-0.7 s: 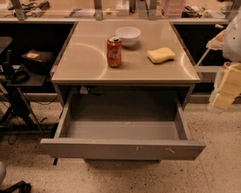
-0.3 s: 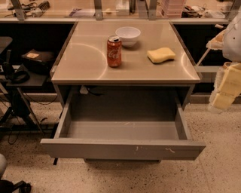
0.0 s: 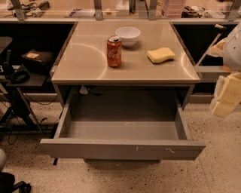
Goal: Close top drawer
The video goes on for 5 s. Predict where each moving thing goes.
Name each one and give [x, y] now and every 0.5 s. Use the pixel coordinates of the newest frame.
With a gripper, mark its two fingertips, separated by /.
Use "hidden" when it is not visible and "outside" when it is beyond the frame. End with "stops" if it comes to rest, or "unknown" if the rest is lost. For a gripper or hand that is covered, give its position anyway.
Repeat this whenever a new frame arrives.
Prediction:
gray top drawer: [123, 125] [123, 125] [123, 125] [123, 125] [123, 125] [123, 125] [123, 125] [123, 124] [123, 121] [123, 116] [123, 107]
robot gripper: [207, 52]/[215, 117] [200, 89]/[212, 156] [194, 121]/[210, 191] [191, 131]/[210, 191] [179, 147]/[196, 191] [161, 166]/[176, 191] [143, 166]/[152, 191] [127, 157]/[130, 191] [128, 153]/[130, 191] [132, 147]/[133, 190] [133, 137]/[132, 181]

